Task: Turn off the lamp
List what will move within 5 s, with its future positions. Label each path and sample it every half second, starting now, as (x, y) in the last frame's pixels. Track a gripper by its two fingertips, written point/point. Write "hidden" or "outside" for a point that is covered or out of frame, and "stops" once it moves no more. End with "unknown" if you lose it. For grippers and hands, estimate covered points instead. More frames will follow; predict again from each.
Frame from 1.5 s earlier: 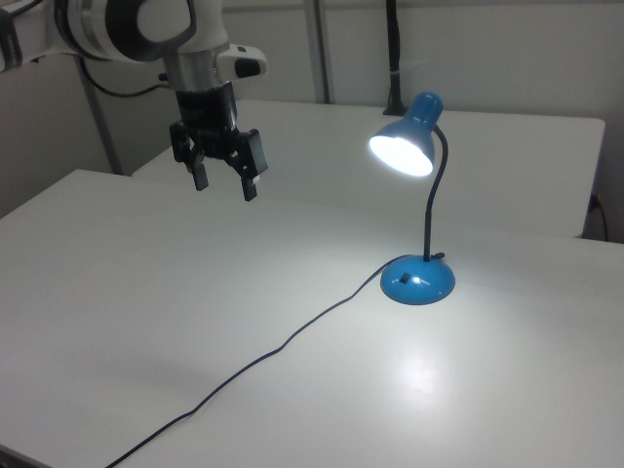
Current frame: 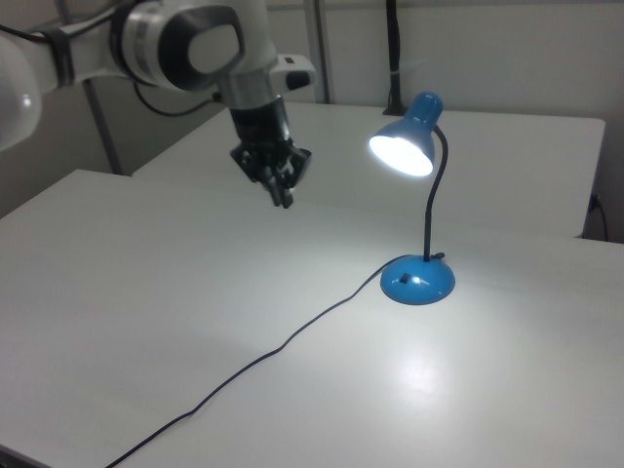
gripper: (290, 205)/(281, 204) (346, 233)/(345, 233) (393, 274)/(393, 274) (405, 283)/(405, 283) (410, 280)/(410, 280) (407, 274)/(407, 274) (410, 272)/(409, 272) (412, 271)/(412, 271) (404, 286)/(404, 286) (396, 296)/(396, 296) (326, 253)/(326, 253)

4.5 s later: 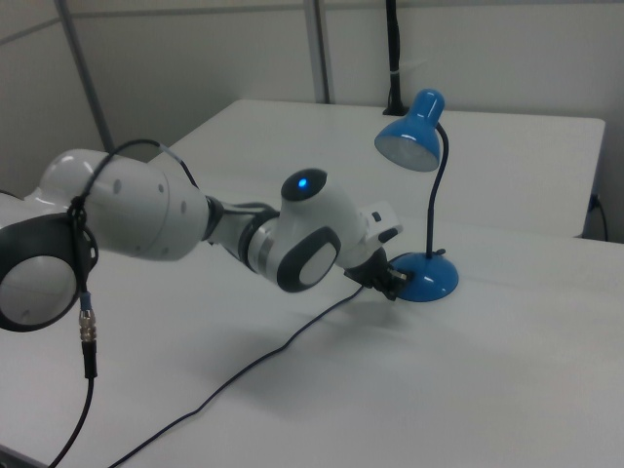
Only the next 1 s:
gripper: (396, 296)/(395, 296) (326, 253)/(325, 253) (239, 217)/(215, 214)

